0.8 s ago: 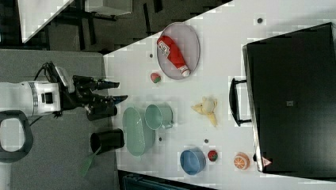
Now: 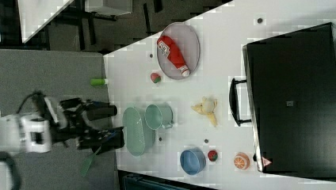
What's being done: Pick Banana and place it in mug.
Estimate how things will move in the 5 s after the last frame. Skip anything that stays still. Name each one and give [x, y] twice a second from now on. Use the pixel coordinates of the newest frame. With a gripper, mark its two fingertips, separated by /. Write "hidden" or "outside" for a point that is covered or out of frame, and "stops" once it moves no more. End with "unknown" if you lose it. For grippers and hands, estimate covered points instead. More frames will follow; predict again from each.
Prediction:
plush peeled banana: [207, 109] [207, 109] [207, 109] [207, 108] [207, 107] [191, 108] [172, 110] [153, 115] [134, 123] [135, 124] [145, 123]
robot gripper: [109, 104]/[123, 128] [138, 103]/[151, 124] [166, 101]/[179, 120] [193, 100]/[204, 116] [201, 105]/[208, 116] [185, 107]/[191, 117] [165, 109]/[169, 119] [146, 114]/[150, 124] [128, 123]/[133, 131] [130, 124]/[134, 132] [140, 122]/[143, 130]

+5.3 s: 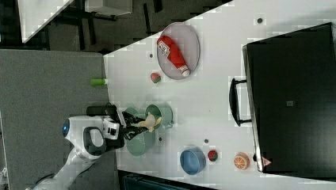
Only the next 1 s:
plush peeled banana: [150, 122] [153, 120] [157, 118]
robot gripper: [145, 120]/[148, 129] [142, 115]/[146, 128] [138, 109]/[144, 128]

